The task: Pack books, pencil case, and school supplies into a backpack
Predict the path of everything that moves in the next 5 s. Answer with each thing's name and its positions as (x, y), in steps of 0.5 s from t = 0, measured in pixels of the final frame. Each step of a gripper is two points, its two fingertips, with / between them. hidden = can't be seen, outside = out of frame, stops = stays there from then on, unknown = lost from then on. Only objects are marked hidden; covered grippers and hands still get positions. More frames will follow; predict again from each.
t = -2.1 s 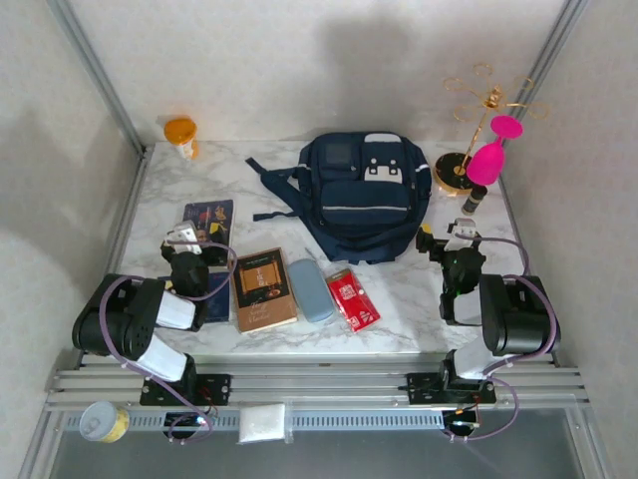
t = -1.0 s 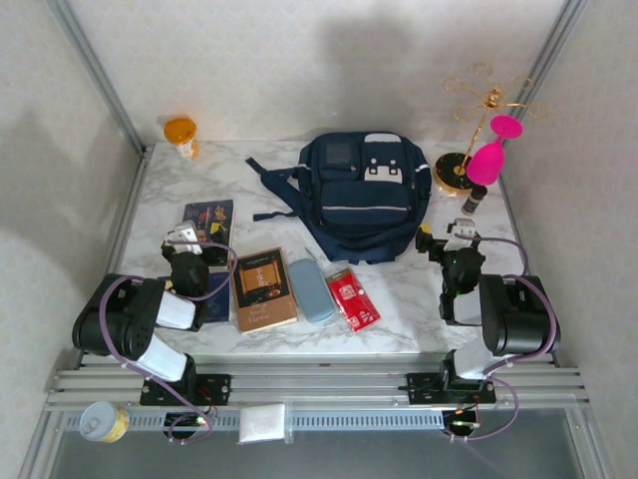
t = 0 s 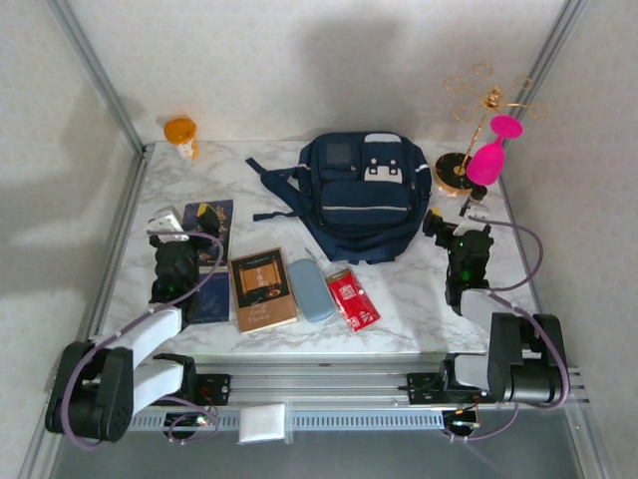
navy backpack: (359, 195) (359, 195) (359, 195) (348, 192) (345, 189) (343, 189) (334, 190) (334, 190) (329, 191) (317, 192) (317, 192)
left gripper: (159, 217)/(204, 205) (199, 205)/(216, 210) (261, 225)/(272, 233) (290, 225)/(298, 235) (296, 217)/(304, 229) (302, 214)/(310, 225) (308, 209)/(317, 219) (326, 219)/(333, 229) (327, 218)/(333, 228) (302, 201)/(308, 212) (316, 220)/(323, 231)
right gripper: (433, 209)/(476, 214) (426, 222)/(439, 221) (392, 216)/(399, 223) (348, 215)/(350, 226) (343, 209)/(346, 220) (344, 212)/(347, 221) (327, 224)/(330, 233) (354, 213)/(357, 221) (365, 204)/(367, 212) (351, 197)/(354, 206) (371, 195)/(374, 203)

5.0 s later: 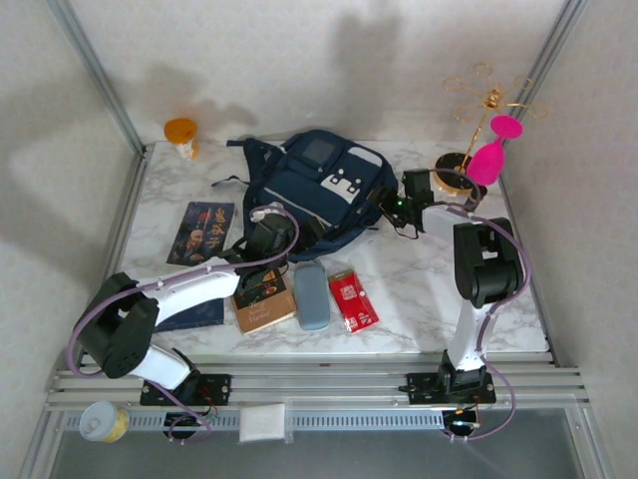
left gripper: (316, 220)/(323, 231) (334, 235)/(338, 243) (330, 223)/(335, 231) (314, 209)/(317, 216) (311, 214)/(314, 223) (339, 247)/(339, 259) (345, 247)/(346, 258) (338, 243)/(338, 253) (330, 239)/(330, 248) (332, 239)/(332, 246) (335, 242)/(335, 248)
right gripper: (371, 195)/(374, 203) (375, 202)/(377, 208) (370, 205)/(374, 212) (369, 205)/(373, 214) (356, 212)/(360, 223) (352, 211)/(357, 223) (354, 210)/(359, 222) (360, 206)/(366, 220) (367, 201)/(373, 217) (367, 198)/(379, 232) (351, 216)/(361, 243)

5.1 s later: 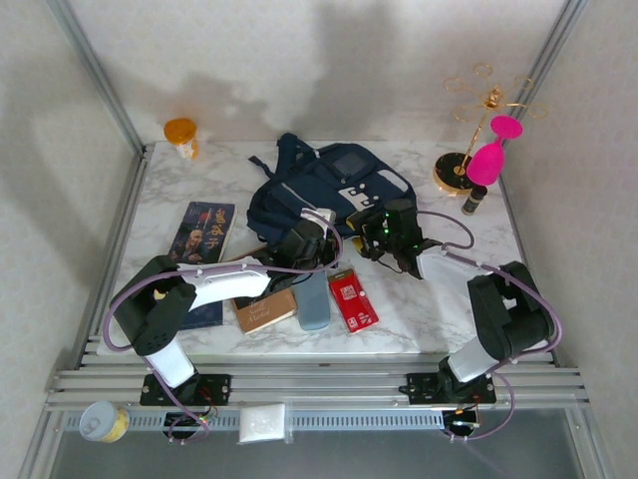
navy backpack: (325, 191) (337, 193) (341, 196) (338, 195) (323, 188) (338, 189) (339, 191) (338, 190) (335, 193) stops
left gripper: (336, 242)/(336, 249) (329, 246)/(329, 252) (321, 246)/(321, 252) (325, 248)/(325, 254) (317, 244)/(317, 250) (322, 239)/(322, 245) (331, 239)/(331, 245) (332, 241)/(332, 246) (321, 241)/(321, 247) (310, 241)/(310, 247) (313, 239)/(313, 245)
right gripper: (347, 221)/(356, 244) (368, 215)/(376, 230) (369, 206)/(383, 235) (341, 222)/(357, 251) (337, 217)/(349, 231) (366, 195)/(386, 215) (337, 226)/(358, 253) (340, 230)/(348, 244) (344, 220)/(359, 239) (348, 210)/(371, 235) (344, 220)/(360, 240)

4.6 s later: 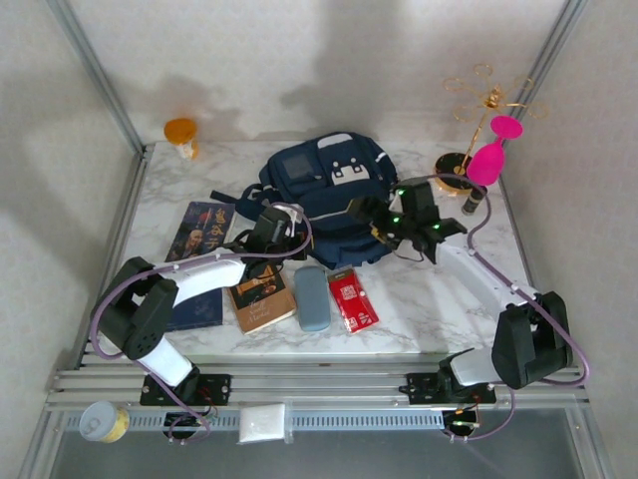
navy backpack: (331, 197) (332, 194) (336, 189) (344, 188) (342, 191) stops
left gripper: (308, 242)/(308, 247) (314, 239)/(314, 245) (310, 223)/(310, 229) (300, 203)/(300, 209) (289, 194)/(289, 200) (276, 207)/(280, 217) (254, 241)/(260, 255) (243, 276)/(249, 290) (250, 288)/(253, 298) (255, 287)/(257, 295) (256, 286)/(258, 293)
right gripper: (349, 208)/(373, 234) (343, 223)/(357, 242) (355, 217)/(365, 234) (364, 214)/(374, 229) (347, 217)/(360, 236) (337, 219)/(346, 234) (307, 240)/(311, 253) (268, 254)/(272, 267) (254, 255)/(259, 268) stops

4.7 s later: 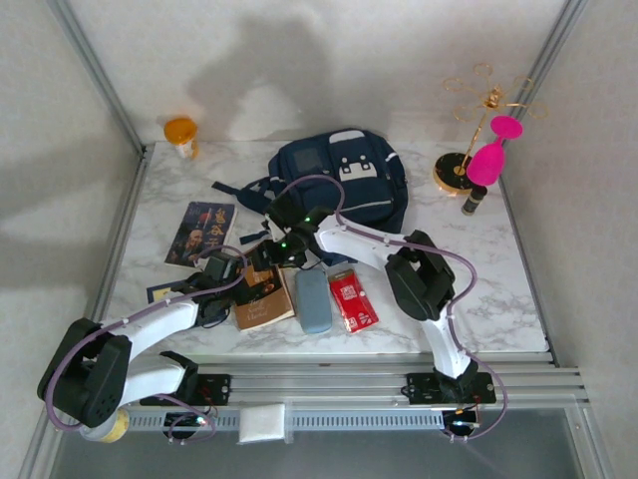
brown book: (258, 286) (258, 285) (258, 284) (258, 283) (257, 282) (256, 280) (250, 252) (279, 208) (277, 203) (281, 201) (295, 194)
left gripper: (256, 286)/(258, 293) (256, 286)/(258, 293) (256, 286)/(258, 293) (256, 285)/(258, 292) (255, 285)/(257, 292) (253, 284)/(255, 292) (223, 229)/(231, 243) (245, 205)/(251, 217) (268, 211)/(270, 219) (278, 215)/(278, 221) (291, 207)/(291, 213)
right gripper: (253, 255)/(258, 268) (254, 254)/(259, 267) (254, 253)/(259, 266) (255, 252)/(260, 264) (261, 251)/(265, 261) (266, 249)/(269, 257) (261, 228)/(264, 234) (295, 186)/(297, 191) (296, 181)/(298, 186) (303, 178)/(306, 186) (315, 203)/(318, 210)

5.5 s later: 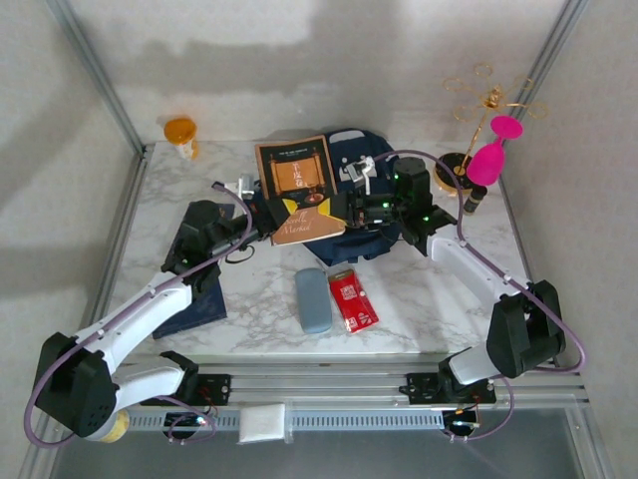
navy backpack: (338, 193) (338, 193) (338, 193) (338, 193) (338, 193) (338, 193) (337, 193) (334, 197) (333, 197) (331, 199) (329, 202)
brown book: (300, 191) (364, 192) (427, 193) (438, 196) (438, 198) (437, 201) (431, 205) (399, 214) (350, 217) (339, 199) (334, 198)
left gripper: (297, 205)/(296, 212) (327, 220)/(331, 220) (357, 235)/(365, 228) (366, 238)/(375, 230) (368, 231)/(374, 226) (365, 226)/(371, 221) (361, 216)/(367, 211) (354, 193)/(359, 189) (352, 187)/(357, 183) (349, 182)/(354, 178) (348, 182)/(353, 178)
right gripper: (318, 208)/(320, 213) (373, 206)/(376, 211) (429, 205)/(431, 210) (439, 207)/(442, 212) (438, 208)/(441, 213) (437, 211)/(440, 216) (432, 215)/(435, 220) (403, 224)/(406, 229) (356, 226)/(359, 231) (348, 211)/(351, 216) (345, 223)/(349, 231)

